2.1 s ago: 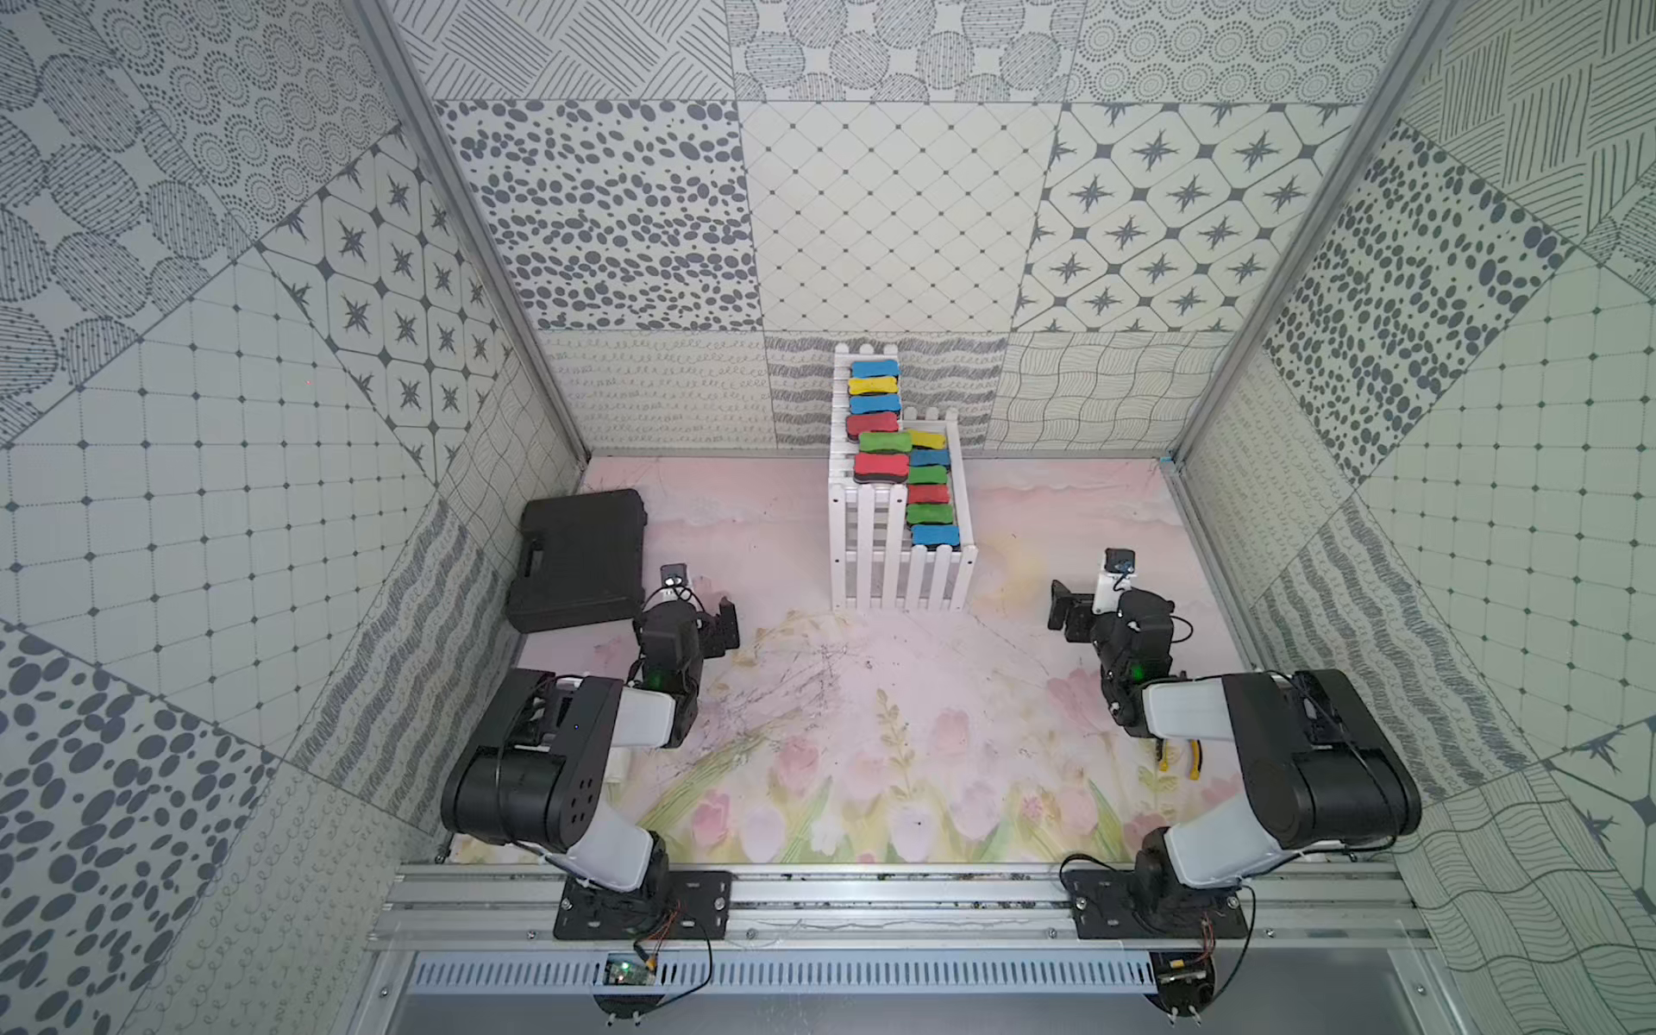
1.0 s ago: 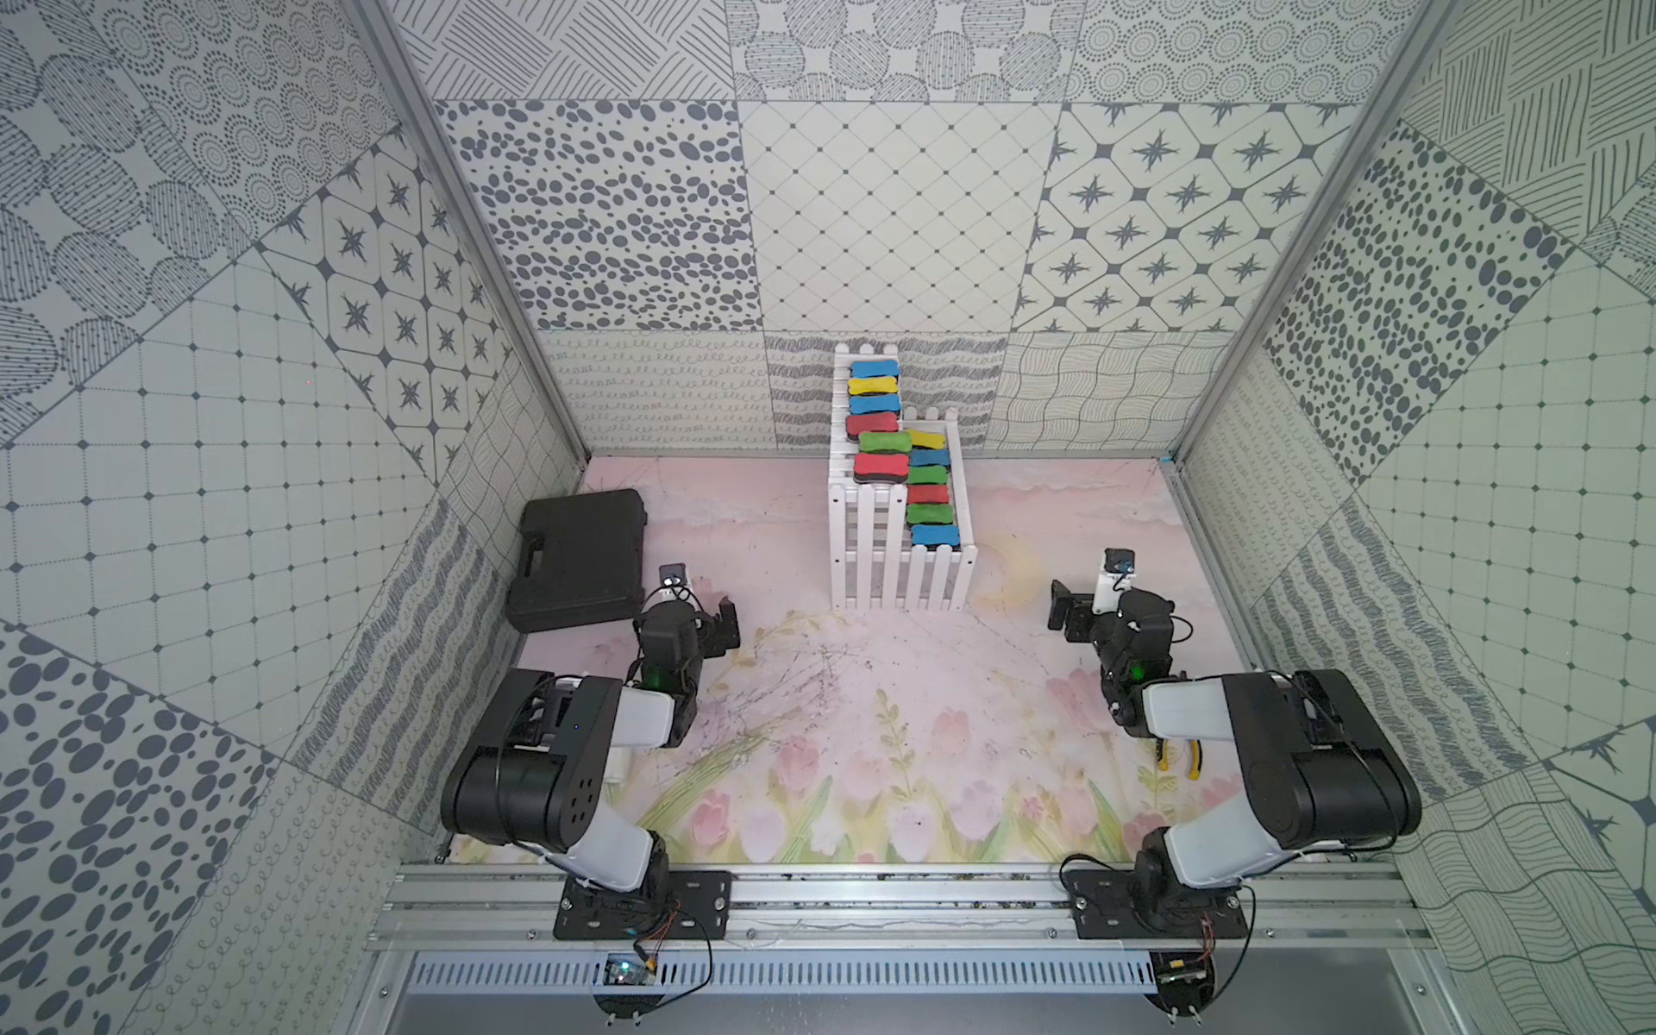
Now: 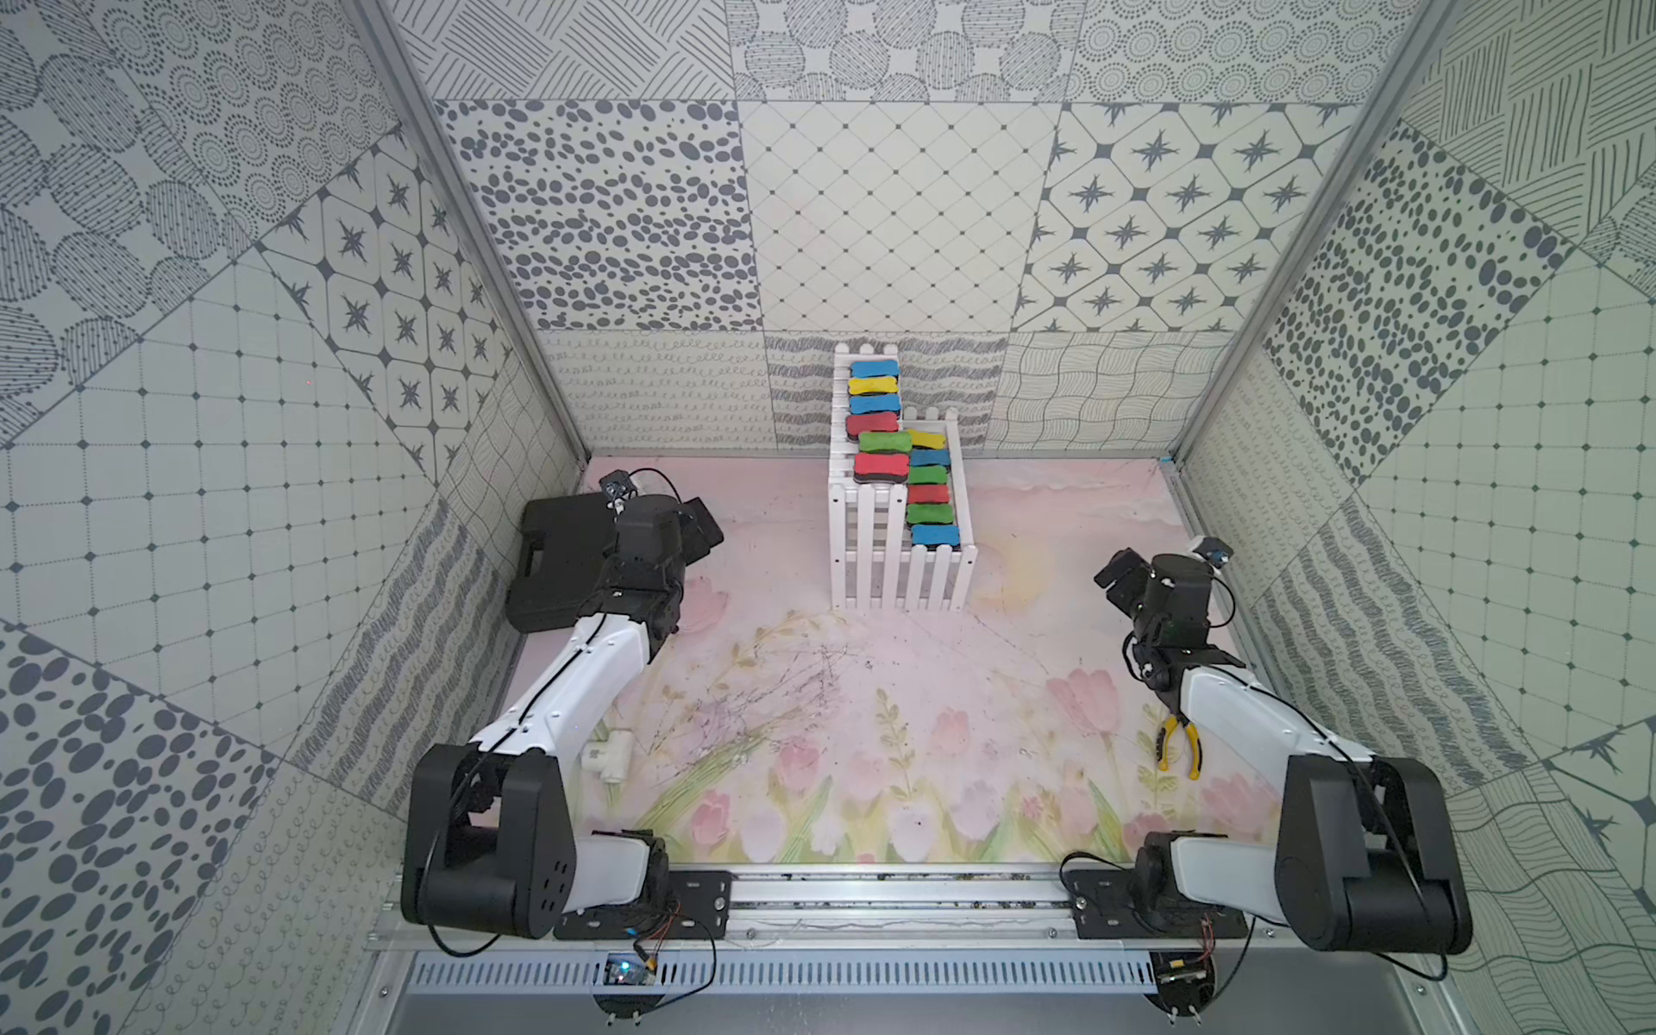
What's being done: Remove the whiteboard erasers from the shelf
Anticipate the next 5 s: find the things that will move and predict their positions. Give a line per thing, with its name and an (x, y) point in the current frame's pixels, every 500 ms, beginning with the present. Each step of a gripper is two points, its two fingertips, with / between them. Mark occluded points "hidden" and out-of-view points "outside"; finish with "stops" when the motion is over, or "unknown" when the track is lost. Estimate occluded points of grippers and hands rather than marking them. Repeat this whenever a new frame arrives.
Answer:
white two-tier shelf: (895, 497) (895, 497) (895, 497) (875, 497) (844, 499) stops
yellow eraser: (872, 386) (872, 386) (872, 386) (862, 386) (841, 388) (833, 388) (833, 388) (833, 388) (833, 388) (833, 390) (848, 401)
blue eraser: (875, 404) (875, 404) (875, 404) (859, 404) (831, 404) (818, 404) (818, 404) (818, 404) (817, 404) (815, 405) (829, 413)
robot's left gripper: (641, 539)/(699, 507) (691, 567)/(737, 526) (725, 586)/(774, 552) (725, 589)/(774, 556) (726, 596)/(776, 565) (773, 616)/(829, 603) (829, 591)/(888, 587) (811, 587)/(859, 575) (816, 589)/(848, 578) (826, 587)/(836, 583) (811, 602)/(820, 600)
robot's right gripper: (1117, 554)/(1164, 594) (1049, 547)/(1072, 581) (973, 546)/(993, 574) (939, 565)/(959, 590) (879, 588)/(905, 605) (850, 600)/(882, 611) (941, 605)/(979, 617) (975, 613)/(1014, 627) stops

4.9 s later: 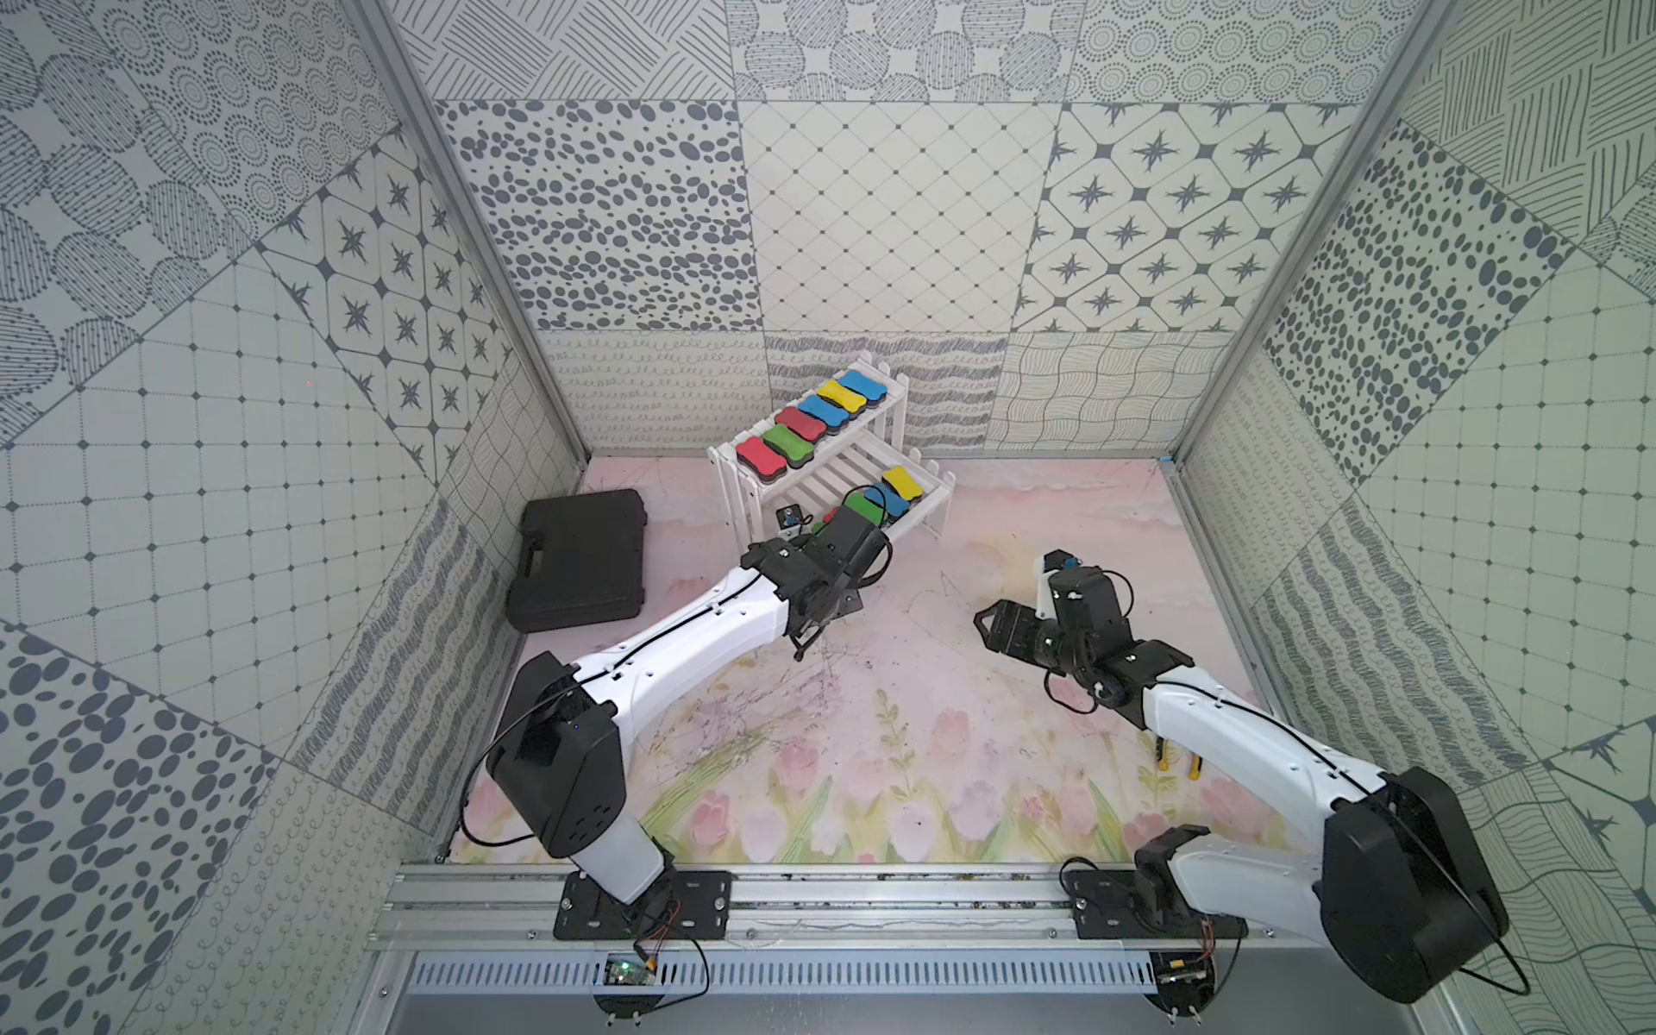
white two-tier shelf: (831, 502) (854, 507) (886, 514) (890, 515) (895, 520) (900, 525) stops
blue eraser: (862, 386) (898, 404) (941, 422) (947, 424) (957, 432) (970, 445) (973, 453) (973, 453) (973, 453) (973, 453) hidden
yellow eraser: (841, 398) (875, 411) (913, 427) (919, 430) (929, 435) (939, 445) stops
blue eraser: (823, 411) (851, 422) (888, 435) (893, 437) (900, 440) (911, 448) stops
robot's left gripper: (814, 599)/(824, 596) (809, 610)/(818, 609) (815, 615)/(823, 614) (816, 614)/(824, 614) (810, 612)/(817, 611) (802, 609)/(809, 609) (795, 619)/(814, 618) (755, 603)/(827, 596) (746, 630)/(817, 621) stops
robot's right gripper: (976, 619)/(1013, 632) (976, 604)/(1014, 614) (988, 515)/(1022, 524) (994, 530)/(1010, 534) (998, 545)/(1006, 547) (1000, 566)/(1008, 568) (1000, 572)/(1012, 577) (1019, 495)/(1053, 508) (974, 423)/(1005, 427) (967, 431)/(995, 432) (970, 442)/(997, 443)

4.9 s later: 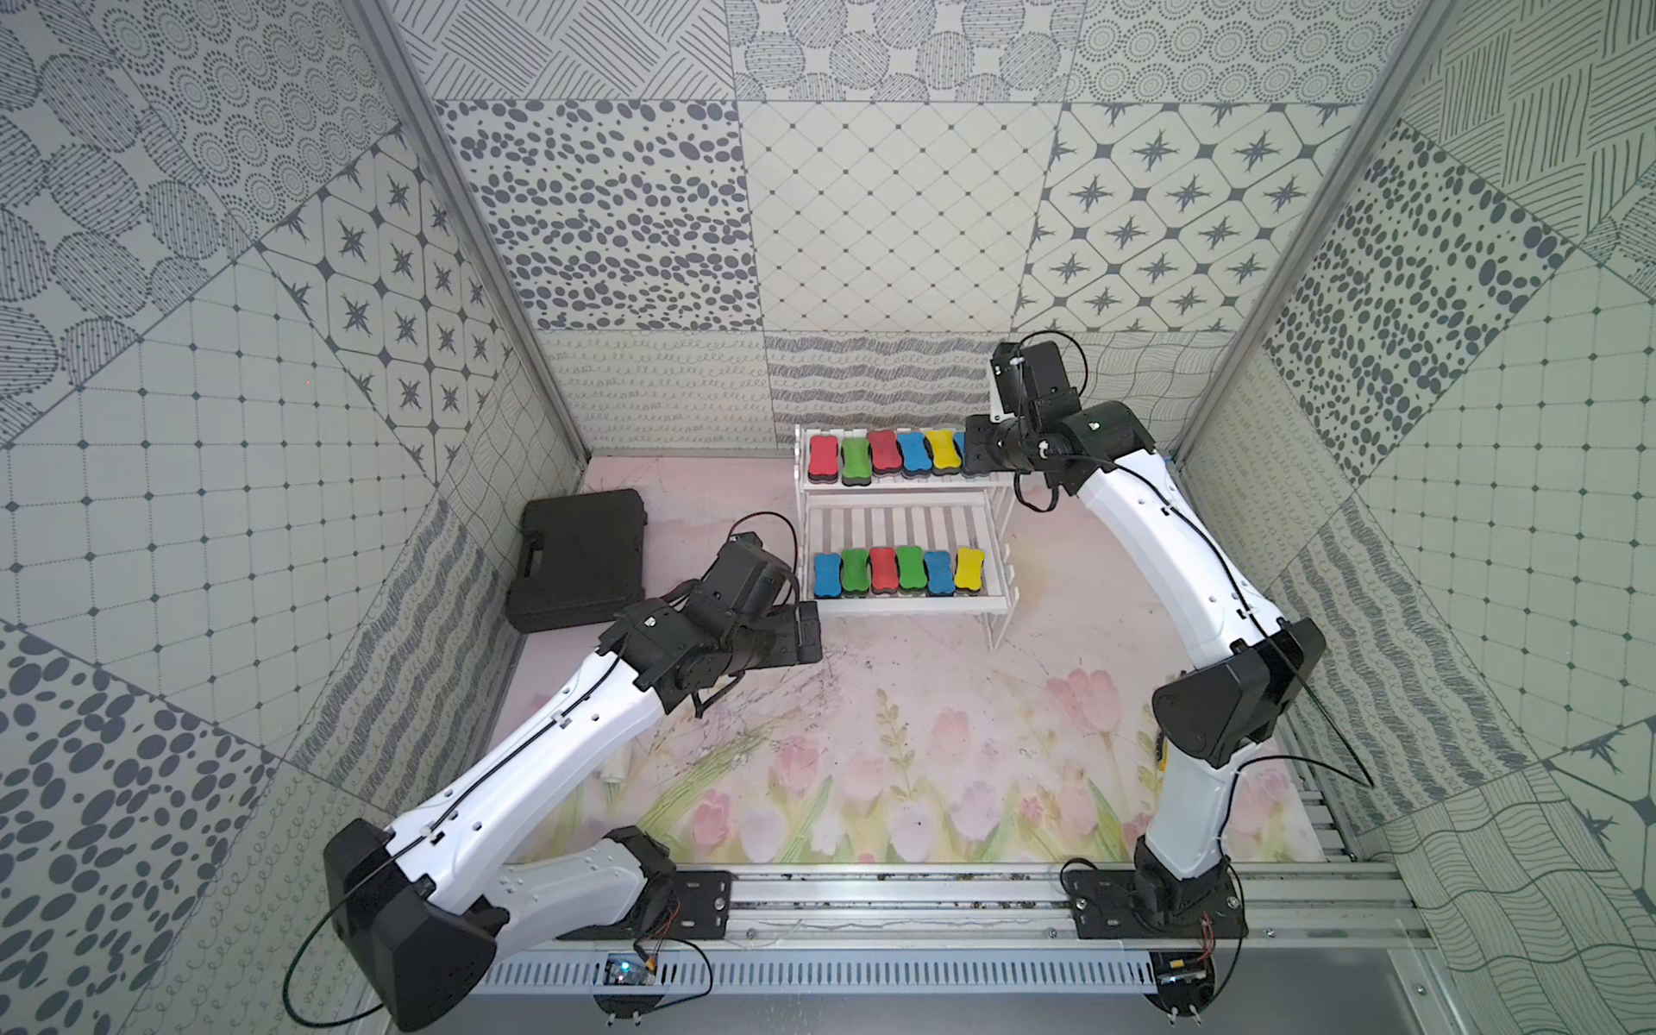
blue eraser: hidden hidden hidden hidden (1007, 624) (984, 692) hidden hidden (957, 693) stops
robot's left gripper: (747, 637)/(818, 628) (746, 638)/(817, 630) (746, 636)/(816, 627) (746, 638)/(816, 628) (733, 668)/(802, 655) (725, 697)/(793, 681) (730, 696)/(797, 679) (732, 698)/(799, 681) (735, 690)/(802, 673) stops
robot's right gripper: (968, 442)/(994, 443) (976, 442)/(1011, 442) (969, 453)/(1006, 452) (977, 455)/(1002, 456) (1003, 586)/(1027, 588) (973, 715)/(995, 715) (947, 701)/(969, 702) (948, 699)/(984, 701) (965, 543)/(1002, 543) (932, 447)/(966, 448) (927, 442)/(960, 442)

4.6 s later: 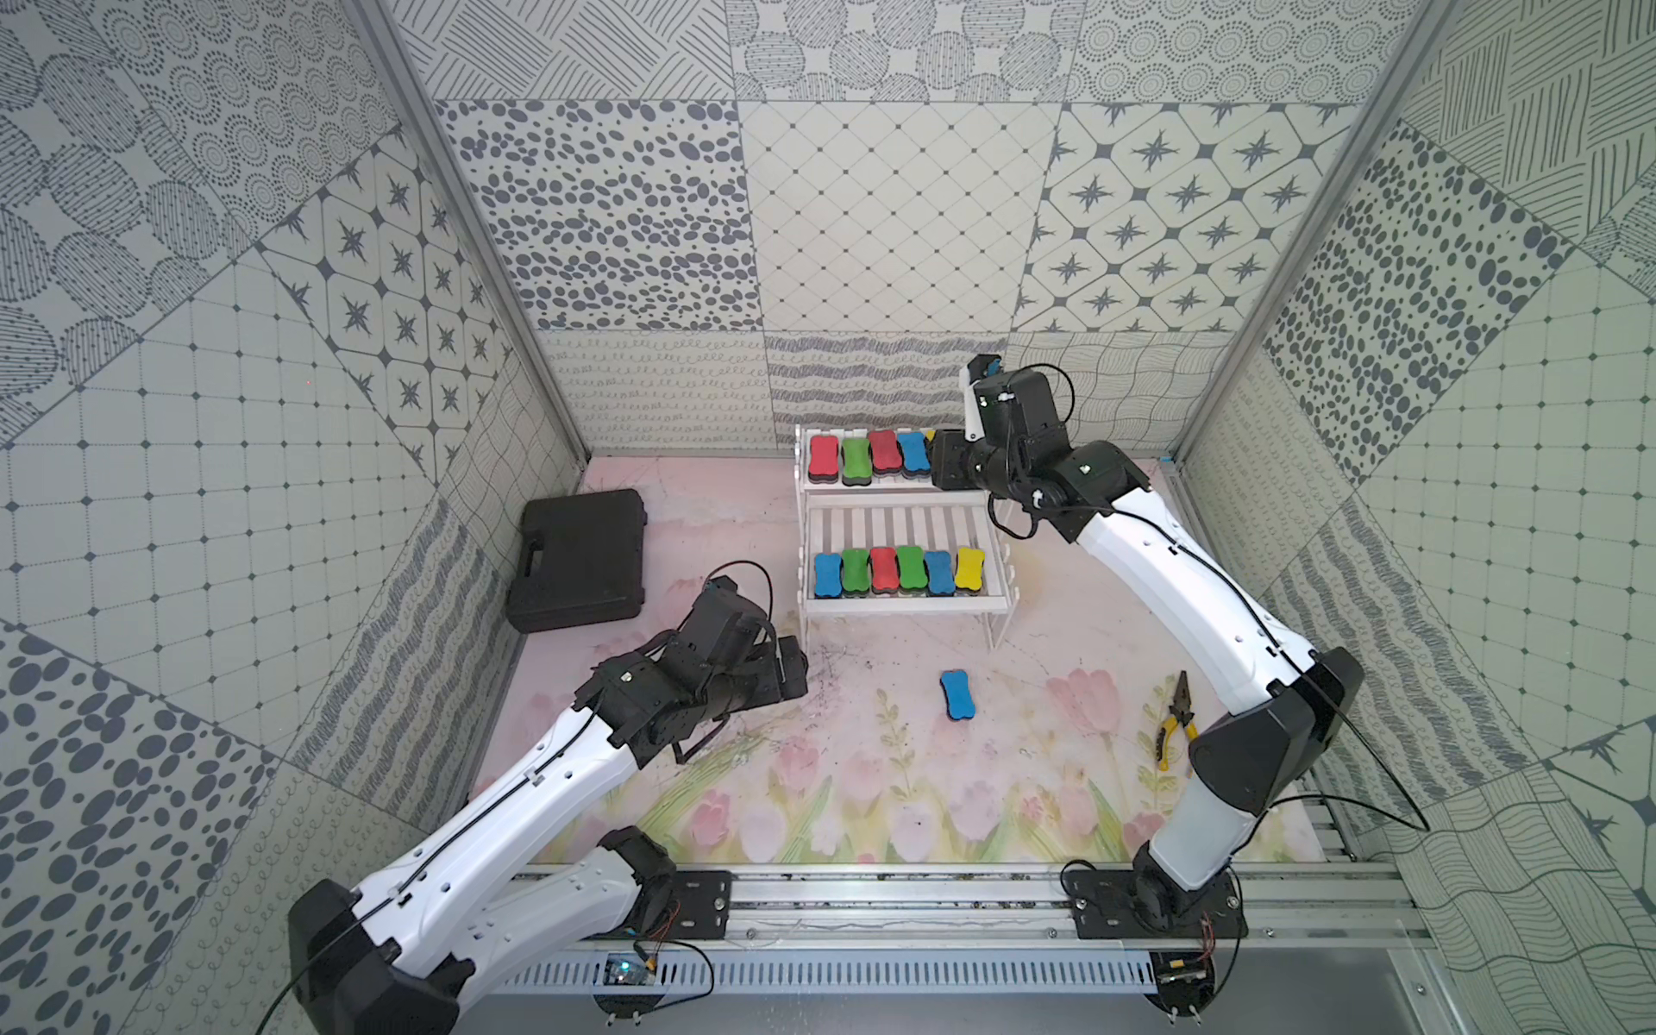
yellow eraser: (942, 453) hidden hidden hidden hidden hidden hidden (1007, 497) (994, 612) (991, 706) (991, 699)
robot's right gripper: (928, 449)/(962, 448) (928, 442)/(960, 442) (934, 447)/(963, 447) (934, 447)/(965, 448) (936, 446)/(970, 446) (933, 435)/(970, 436) (935, 446)/(961, 446) (966, 453)/(987, 455) (982, 617)/(1002, 616) (992, 713)/(1010, 714) (977, 697)/(1006, 700)

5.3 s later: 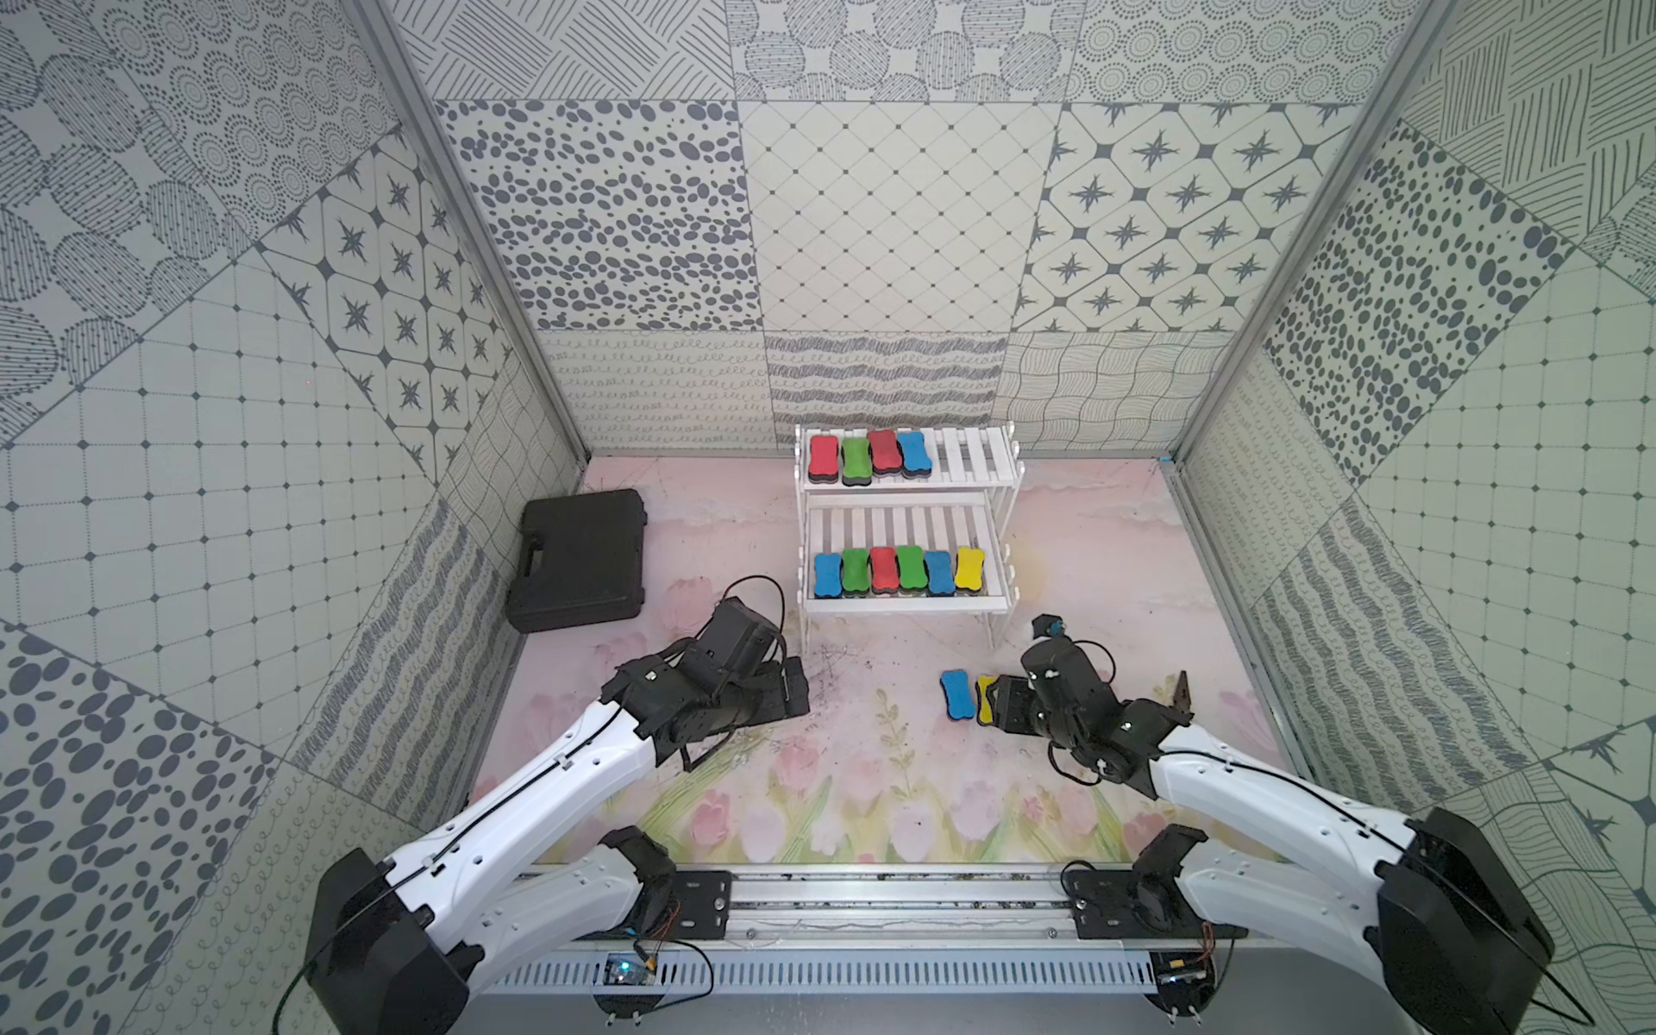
blue eraser: (913, 453) (913, 453) (913, 453) (914, 453) (921, 454) (928, 455) hidden (931, 455) (956, 502) (958, 586) (932, 674)
robot's right gripper: (988, 691)/(1019, 695) (974, 594)/(1005, 596) (914, 451)/(947, 452) (909, 436)/(941, 437) (912, 445)/(941, 446) (928, 447)/(961, 448) (915, 453)/(954, 452) (919, 455)/(941, 454) (955, 476)/(976, 477) (951, 654)/(969, 654) (922, 709)/(940, 710)

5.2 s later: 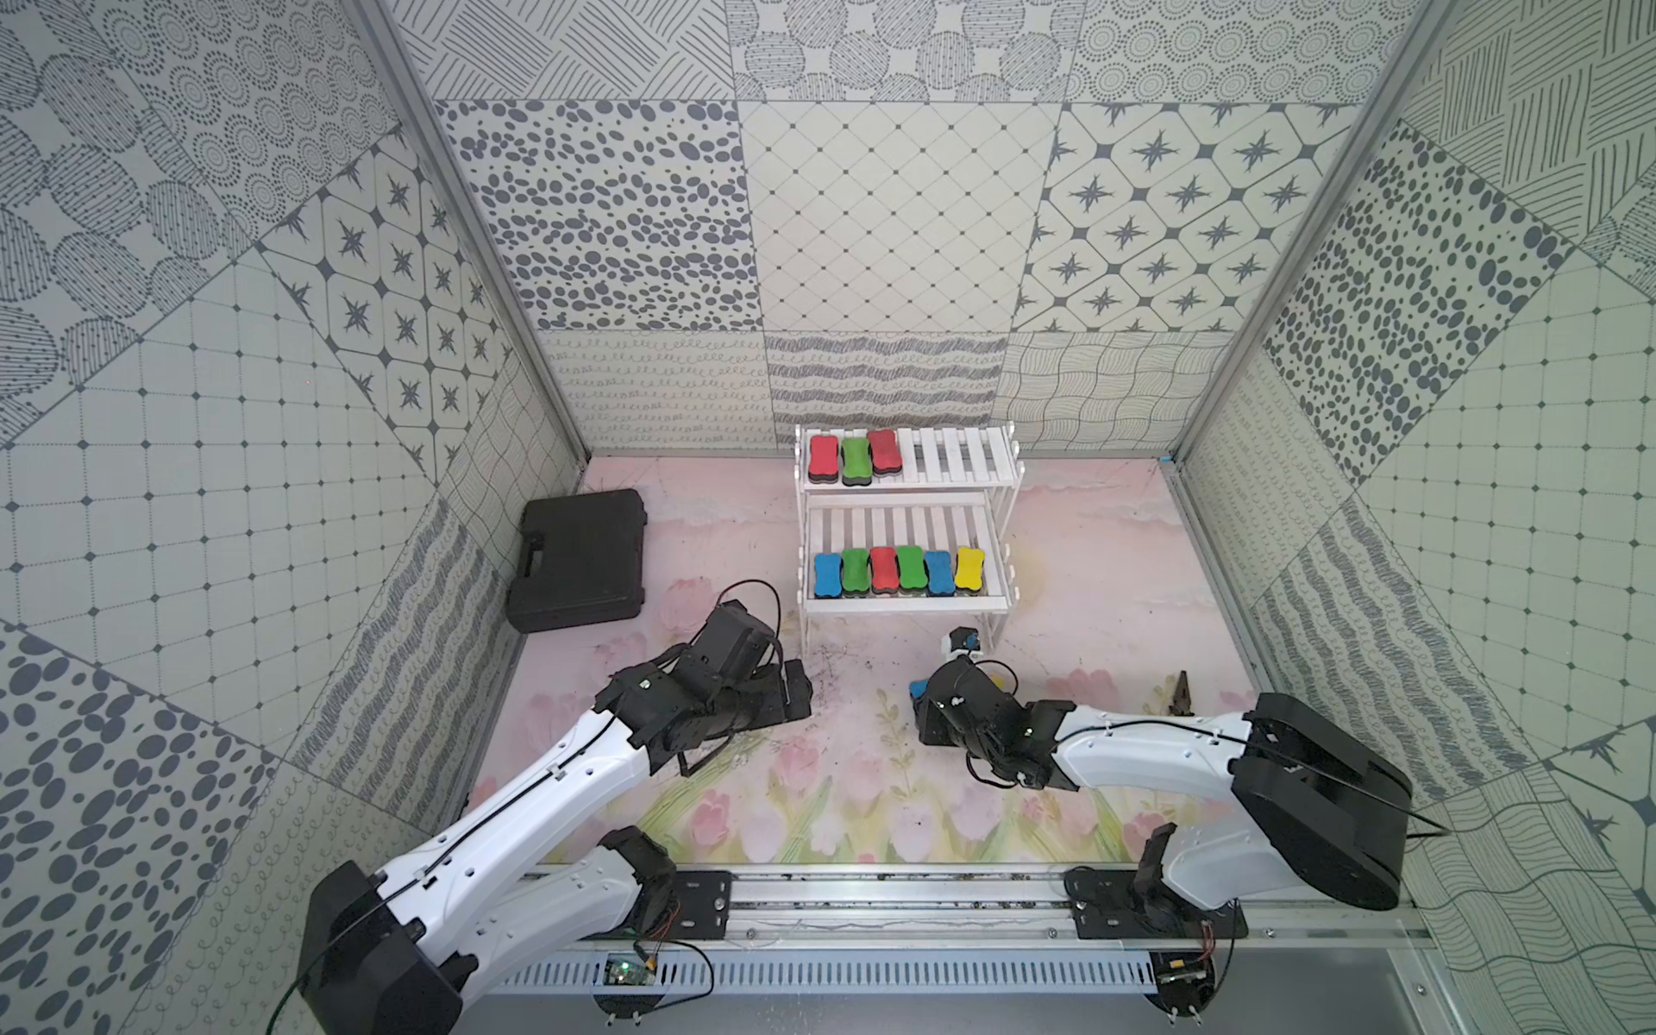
robot's left gripper: (744, 706)/(809, 689) (744, 706)/(809, 689) (765, 643)/(829, 630) (862, 467)/(927, 462) (895, 447)/(958, 449) (895, 451)/(956, 458) (902, 455)/(962, 463) (892, 445)/(953, 452) (876, 449)/(929, 454) stops
robot's right gripper: (915, 704)/(933, 705) (908, 701)/(939, 704) (929, 683)/(956, 686) (945, 692)/(973, 694) (959, 691)/(987, 695) (965, 685)/(993, 690) stops

